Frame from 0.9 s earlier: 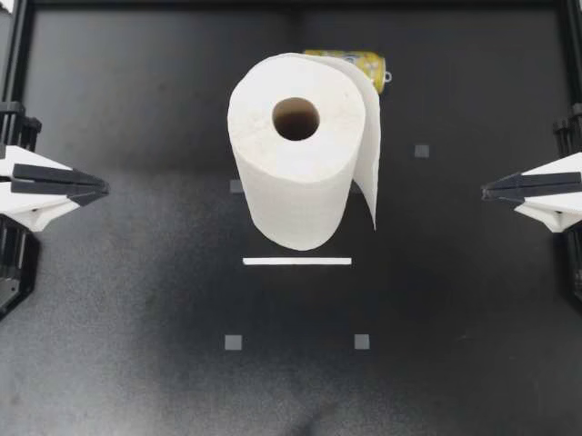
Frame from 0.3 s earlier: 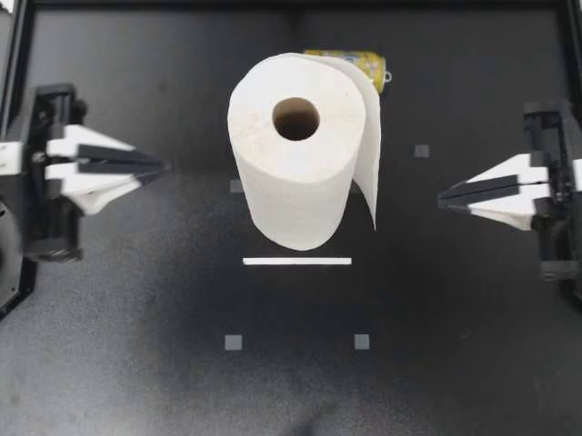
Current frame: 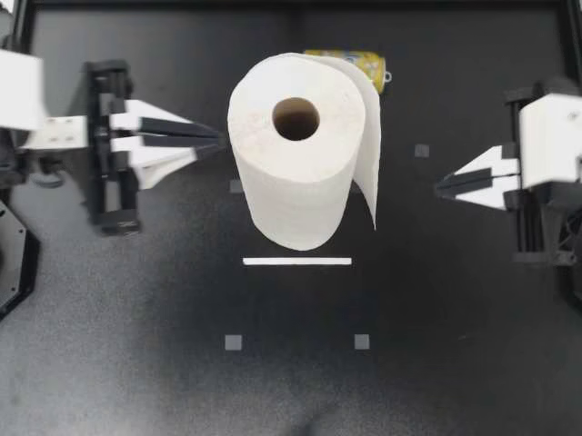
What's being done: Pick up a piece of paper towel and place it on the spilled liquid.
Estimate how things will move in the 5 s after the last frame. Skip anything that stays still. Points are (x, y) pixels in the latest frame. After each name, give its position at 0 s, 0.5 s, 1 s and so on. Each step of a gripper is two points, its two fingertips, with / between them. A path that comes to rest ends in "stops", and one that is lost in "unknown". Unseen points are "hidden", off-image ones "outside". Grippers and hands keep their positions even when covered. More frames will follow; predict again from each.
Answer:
white paper towel sheet: (360, 133) (360, 133) (361, 134) (363, 133) (367, 131) (370, 128) (374, 137) (399, 146) (436, 151) (437, 141) (428, 115)
left gripper: (223, 137)/(223, 144) (265, 115)/(265, 121) (273, 117)/(273, 123) (272, 118)/(272, 123) (272, 118)/(272, 124) (271, 118)/(271, 124) (270, 116)/(270, 122) (269, 115)/(269, 120) (268, 113)/(268, 119) (265, 112)/(265, 117) (264, 110)/(264, 116)
right gripper: (435, 187)/(435, 193) (458, 175)/(453, 179) (401, 200)/(396, 203) (408, 183)/(369, 192) (410, 153)/(356, 170) (391, 133)/(369, 144) (388, 136)/(383, 138) (427, 134)/(422, 136) (481, 128)/(476, 130) (490, 106)/(485, 110) (474, 76)/(469, 80)

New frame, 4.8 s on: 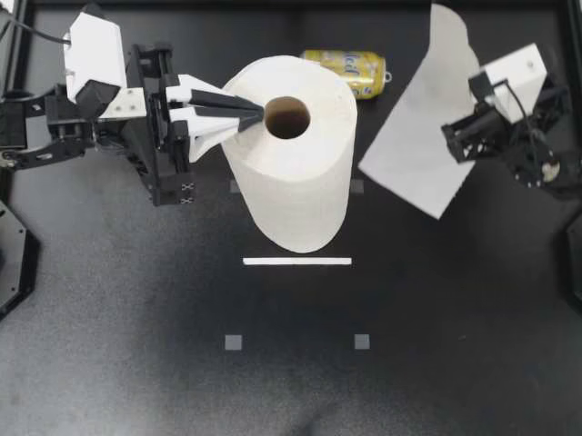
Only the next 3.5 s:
white paper towel sheet: (431, 119) (424, 109) (418, 102) (417, 105) stops
left gripper: (264, 111)/(264, 116) (263, 109)/(263, 115) (263, 108)/(263, 114) (263, 107)/(263, 114) (264, 106)/(264, 112) (251, 129)/(251, 135) (237, 152)/(237, 159) (229, 164)/(229, 172)
right gripper: (483, 80)/(477, 84) (459, 70)/(453, 74) (444, 61)/(436, 68) (461, 54)/(442, 71) (470, 61)/(449, 83) (417, 121)/(407, 141) (384, 176)/(381, 191) (378, 208)/(380, 218)

